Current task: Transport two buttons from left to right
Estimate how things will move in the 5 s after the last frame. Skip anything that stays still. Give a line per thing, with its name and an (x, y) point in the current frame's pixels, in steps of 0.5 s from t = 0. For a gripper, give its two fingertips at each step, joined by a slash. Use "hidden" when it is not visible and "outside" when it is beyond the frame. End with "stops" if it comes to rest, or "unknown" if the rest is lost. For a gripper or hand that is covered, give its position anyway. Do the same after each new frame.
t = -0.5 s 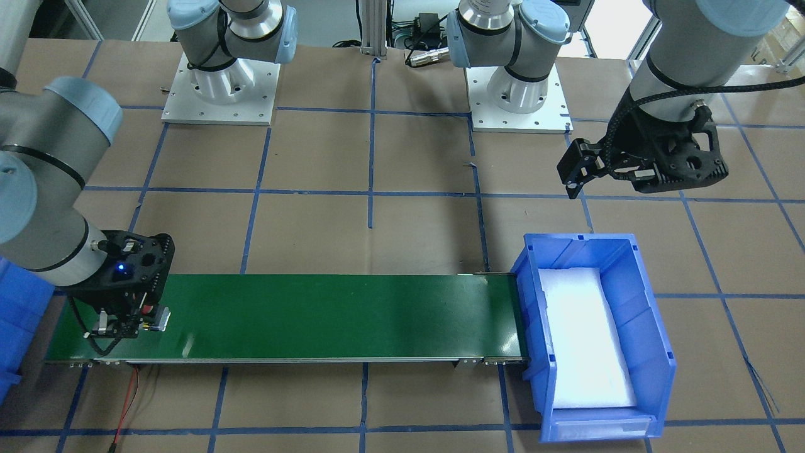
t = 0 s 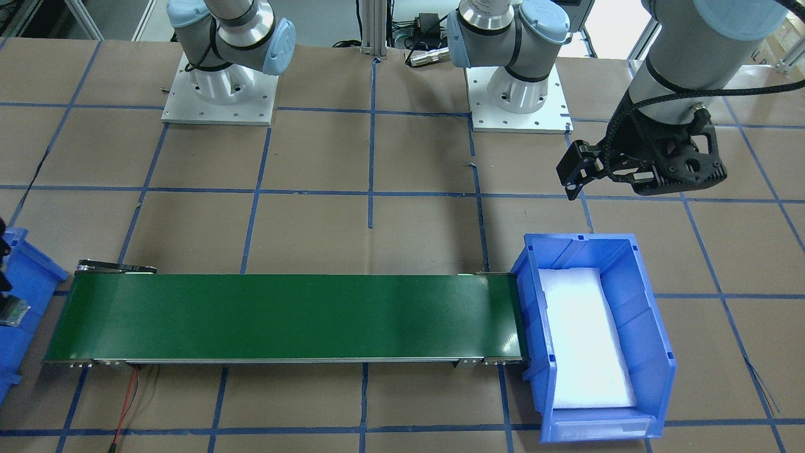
robot's right gripper: (17, 290)/(3, 314) outside outside outside outside outside outside outside (63, 209)/(18, 266) (200, 181)/(141, 219) (244, 183)/(177, 194)

